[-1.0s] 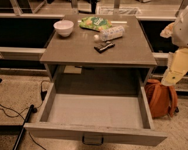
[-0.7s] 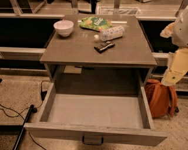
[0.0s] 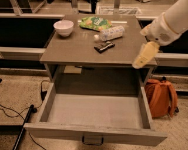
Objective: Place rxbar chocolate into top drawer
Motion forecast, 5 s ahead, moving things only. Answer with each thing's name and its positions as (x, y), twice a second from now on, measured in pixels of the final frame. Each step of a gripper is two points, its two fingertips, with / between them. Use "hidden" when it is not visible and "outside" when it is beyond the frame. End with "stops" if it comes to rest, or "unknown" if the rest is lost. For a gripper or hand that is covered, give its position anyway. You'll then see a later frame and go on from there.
black chocolate rxbar: (104, 47) (104, 47) (104, 47) (104, 47) (104, 47) (102, 50) (105, 57) (107, 75) (103, 91) (98, 91) (100, 94)
robot gripper: (135, 66)/(141, 33) (117, 59)/(128, 34) (103, 53)/(117, 34) (98, 52)/(109, 38) (97, 52)/(103, 43) (98, 56)/(102, 46) (104, 66)/(106, 51) (106, 84)/(105, 67) (105, 99)/(99, 83) (100, 99)/(97, 84) (102, 98)/(101, 77)

